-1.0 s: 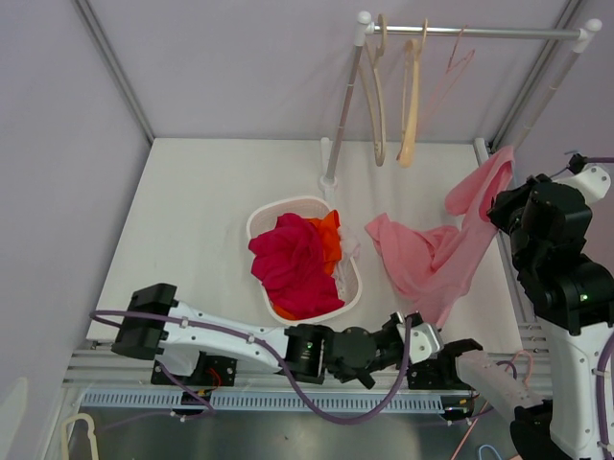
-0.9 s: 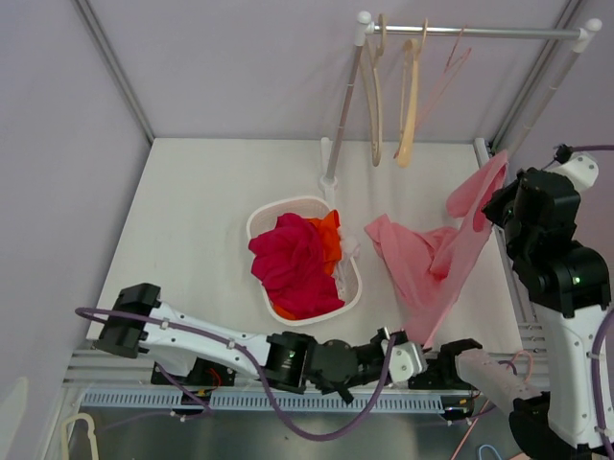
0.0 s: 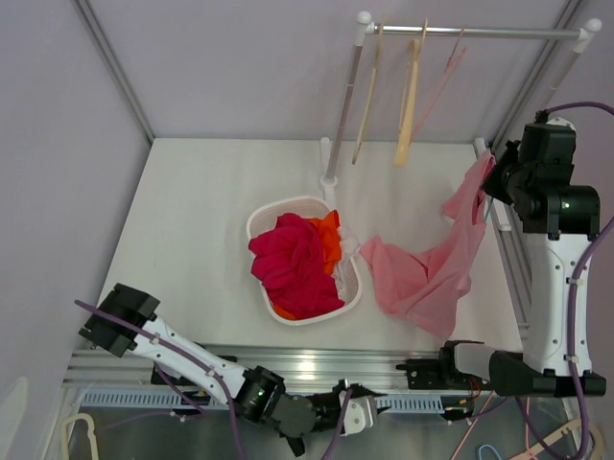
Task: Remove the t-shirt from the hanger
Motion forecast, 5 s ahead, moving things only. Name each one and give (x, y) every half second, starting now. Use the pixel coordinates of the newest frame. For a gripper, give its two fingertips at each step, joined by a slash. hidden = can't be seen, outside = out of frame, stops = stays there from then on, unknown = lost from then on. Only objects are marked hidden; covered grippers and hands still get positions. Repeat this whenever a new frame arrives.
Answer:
pink t-shirt: (434, 263) (437, 259) (436, 252) (434, 244) (434, 242) (433, 242) (422, 247) (410, 259) (407, 271) (407, 267) (407, 246)
blue wire hanger: (497, 175) (500, 174) (499, 172) (497, 170) (495, 169) (492, 167) (471, 176) (445, 194) (440, 203) (446, 200) (469, 204)
robot's left gripper: (387, 393)/(390, 405) (420, 302)/(444, 347) (447, 304)/(473, 350) (451, 294)/(451, 294) (429, 280)/(464, 315) (445, 289)/(456, 299) (438, 319)/(438, 319) (430, 335)/(430, 335) (427, 356)/(427, 356) (416, 395)/(416, 395) (415, 359)/(415, 359)
robot's right gripper: (490, 181)/(490, 181) (490, 181)/(490, 181) (484, 178)/(484, 178) (486, 174)/(486, 174) (484, 174)/(484, 174) (481, 174)/(481, 174) (458, 168)/(458, 168) (428, 188)/(428, 188) (424, 200)/(424, 200) (432, 185)/(432, 185) (449, 166)/(449, 166)

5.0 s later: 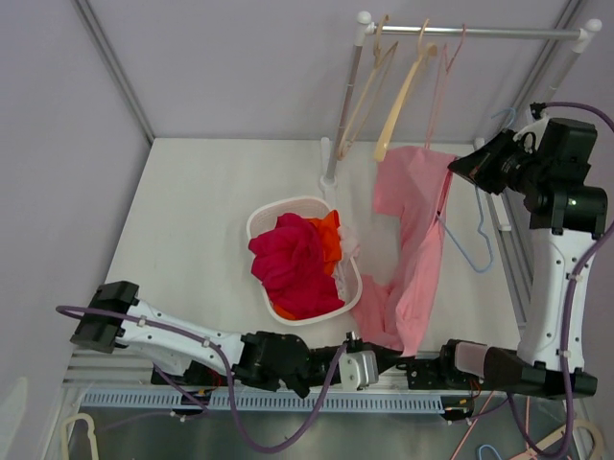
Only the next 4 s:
pink t-shirt: (407, 244) (385, 242) (335, 226) (301, 212) (307, 179) (324, 243) (330, 252) (328, 251) (324, 250)
blue wire hanger: (471, 204) (469, 231) (480, 222) (494, 171) (498, 135) (492, 111) (482, 89) (468, 88) (467, 98)
robot's left gripper: (415, 355)/(415, 355) (379, 210)/(379, 210) (324, 106)/(324, 106) (322, 66)/(322, 66) (279, 47)/(279, 47) (303, 246)/(303, 246) (321, 260)/(322, 260) (297, 254)/(322, 254) (260, 256)/(288, 258)
robot's right gripper: (451, 165)/(451, 165) (459, 200)/(459, 200) (476, 202)/(476, 202) (499, 136)/(499, 136) (500, 111)/(500, 111) (486, 93)/(486, 93) (478, 65)/(478, 65) (465, 67)/(465, 67) (442, 96)/(457, 102)

